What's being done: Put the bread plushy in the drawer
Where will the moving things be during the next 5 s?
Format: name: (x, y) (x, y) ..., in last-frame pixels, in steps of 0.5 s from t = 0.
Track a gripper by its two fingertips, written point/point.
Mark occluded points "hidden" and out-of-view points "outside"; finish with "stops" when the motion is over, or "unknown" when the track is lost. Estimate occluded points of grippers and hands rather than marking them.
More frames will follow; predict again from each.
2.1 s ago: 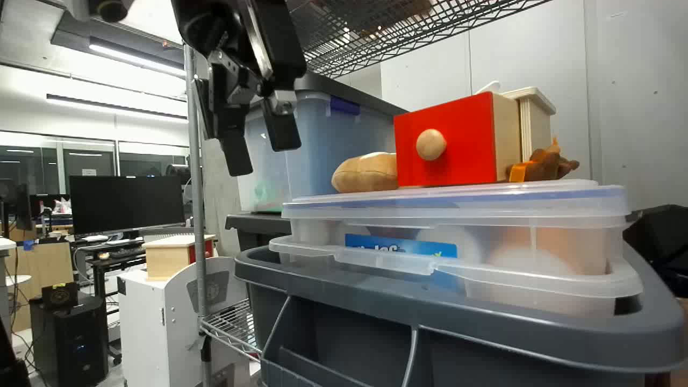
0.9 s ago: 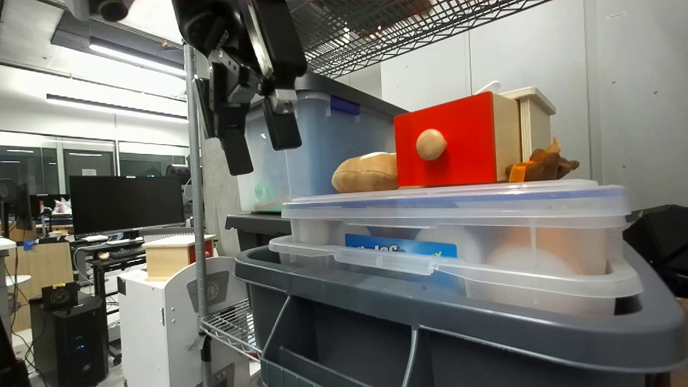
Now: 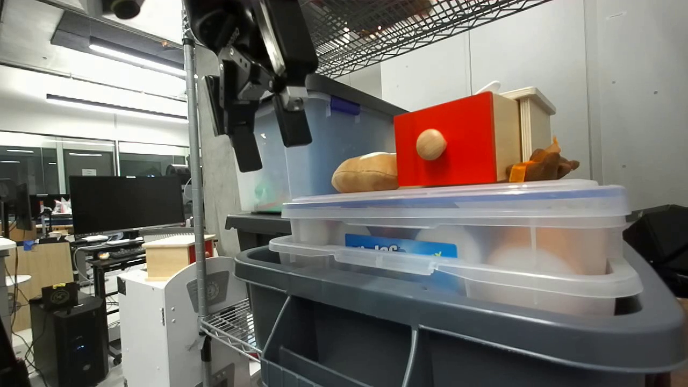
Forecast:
gripper: (298, 146)/(254, 170) (316, 133)/(269, 159) (338, 146)/(284, 165) (341, 140)/(291, 157) (362, 125)/(315, 141) (377, 139)/(332, 151) (376, 138)/(332, 150) (379, 146)/(334, 157) (382, 159)/(342, 168) (372, 163)/(357, 167) (364, 164)/(363, 164)

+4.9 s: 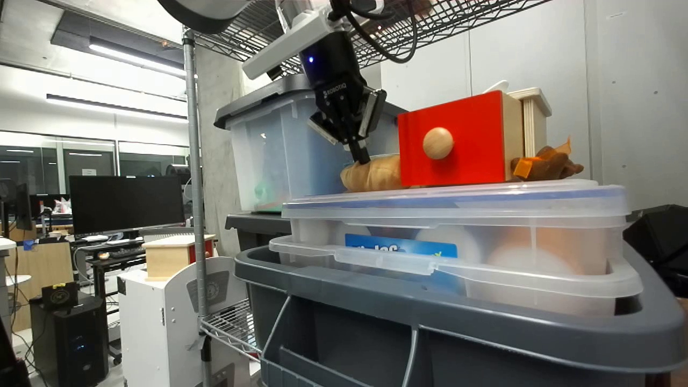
bread plushy: (377, 175) (377, 174) (375, 158) (372, 138) (370, 117) (372, 91) (384, 70) (395, 65) (420, 61) (433, 67) (428, 82)
gripper: (364, 164)/(363, 164) (365, 163)/(363, 163) (364, 146)/(363, 146) (359, 122)/(358, 122) (357, 100)/(356, 100) (356, 77)/(355, 78) (369, 54)/(368, 55) (379, 50)/(378, 50) (404, 40)/(403, 40) (416, 51)/(415, 51) (411, 64)/(410, 64)

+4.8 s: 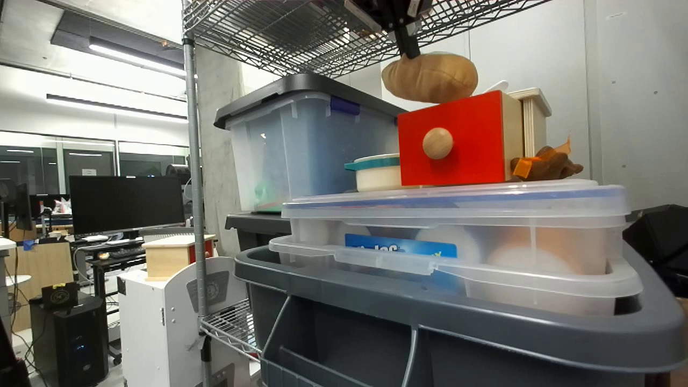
bread plushy: (430, 78) (426, 87) (432, 87) (439, 88) (446, 88) (438, 90) (431, 93) (424, 94) (438, 90) stops
gripper: (413, 59)/(412, 60) (410, 69)/(409, 70) (423, 64)/(422, 64) (431, 66)/(430, 66) (426, 74)/(425, 74) (421, 76)/(420, 76) (404, 80)/(403, 80) (408, 78)/(407, 78) (423, 73)/(421, 73) (441, 69)/(414, 71) (459, 56)/(398, 62)

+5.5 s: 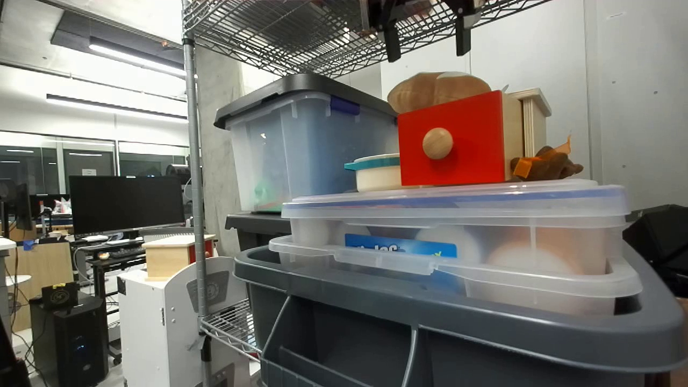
gripper: (461, 56)/(397, 62) (458, 61)/(395, 67) (462, 79)/(397, 82) (473, 81)/(406, 84) (472, 81)/(406, 84) (452, 90)/(422, 91) (436, 91)/(435, 91) (431, 92)/(430, 92) (423, 88)/(422, 88) (418, 81)/(417, 81) (410, 82)/(409, 82)

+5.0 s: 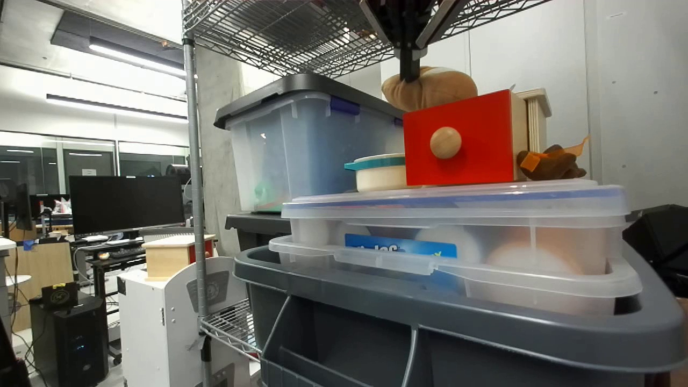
gripper: (410, 82)/(409, 82) (417, 80)/(416, 79) (423, 79)/(421, 79) (411, 91)/(410, 91) (416, 93)/(404, 90) (435, 90)/(391, 79) (446, 81)/(387, 68) (439, 75)/(382, 63) (410, 75)/(359, 63) (380, 90)/(334, 77) (381, 91)/(335, 79)

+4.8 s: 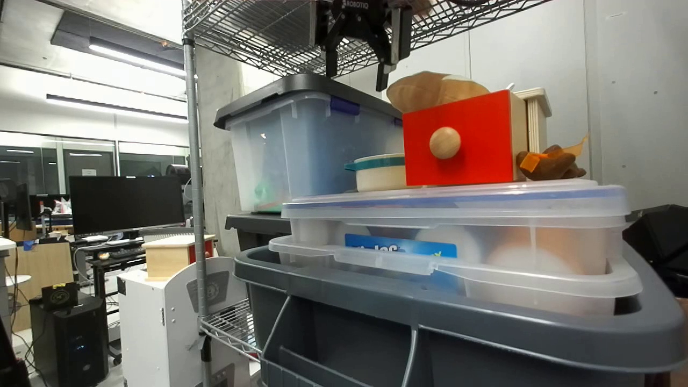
bread plushy: (437, 95) (438, 94) (454, 92) stops
gripper: (379, 91)/(333, 78) (388, 92)/(341, 80) (402, 92)/(353, 80) (402, 92)/(353, 80) (386, 98)/(339, 86) (361, 106)/(315, 98) (350, 111)/(304, 109) (332, 91)/(283, 98) (317, 79)/(269, 103) (310, 92)/(262, 119) (293, 62)/(247, 97)

